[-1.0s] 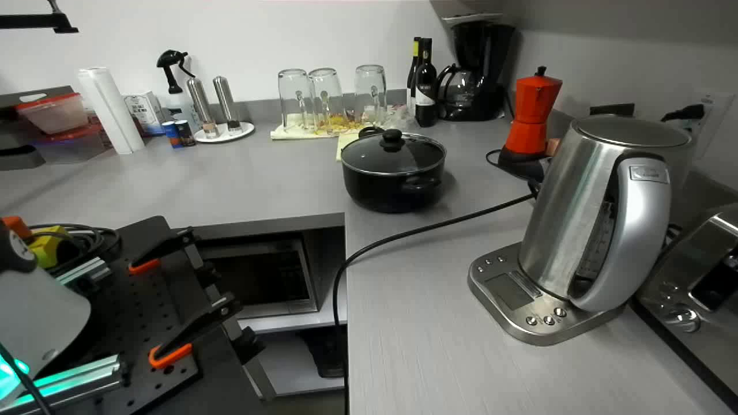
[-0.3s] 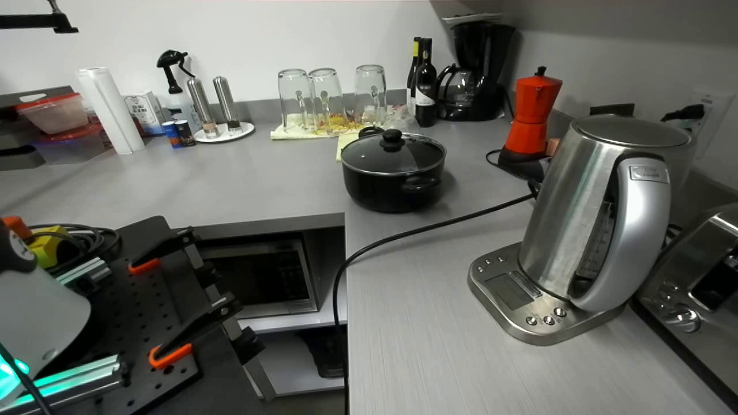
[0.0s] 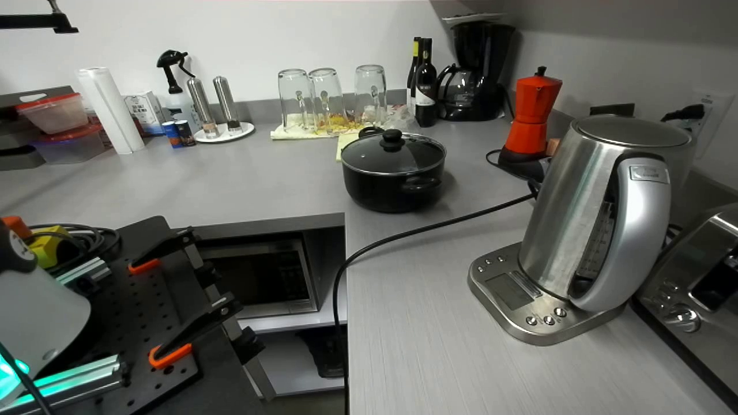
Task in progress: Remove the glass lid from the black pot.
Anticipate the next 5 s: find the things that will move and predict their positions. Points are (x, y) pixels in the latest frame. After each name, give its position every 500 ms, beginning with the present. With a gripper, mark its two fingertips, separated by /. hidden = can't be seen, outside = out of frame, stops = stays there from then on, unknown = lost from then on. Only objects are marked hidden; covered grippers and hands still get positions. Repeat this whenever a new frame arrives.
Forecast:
glass lid with black knob: (393, 152) (393, 152) (393, 152) (393, 152) (393, 152) (393, 152) (393, 152) (393, 152) (393, 152) (393, 152) (394, 129)
gripper: outside outside outside/(343, 5) (400, 41)/(359, 48) (407, 81)/(368, 85) (409, 108)/(370, 109) (404, 122)/(367, 122) (407, 132)/(370, 132) (410, 137)/(377, 137) (403, 137)/(384, 137) (403, 115)/(383, 117)

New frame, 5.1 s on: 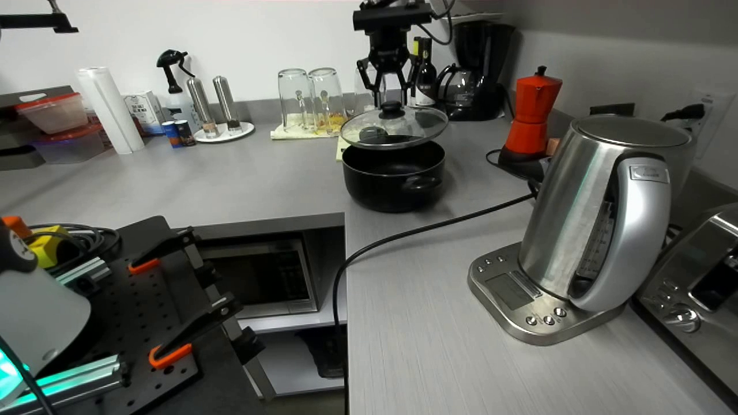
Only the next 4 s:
glass lid with black knob: (394, 126) (358, 95) (329, 111) (297, 156) (272, 176) (252, 182) (246, 187) (248, 191) (249, 195)
gripper: (402, 109)/(382, 110) (367, 75)/(347, 79) (336, 86)/(315, 91) (306, 139)/(286, 145) (269, 157)/(252, 164) (255, 158)/(239, 165) (247, 177)/(233, 184) (245, 180)/(232, 187) (252, 175)/(241, 182)

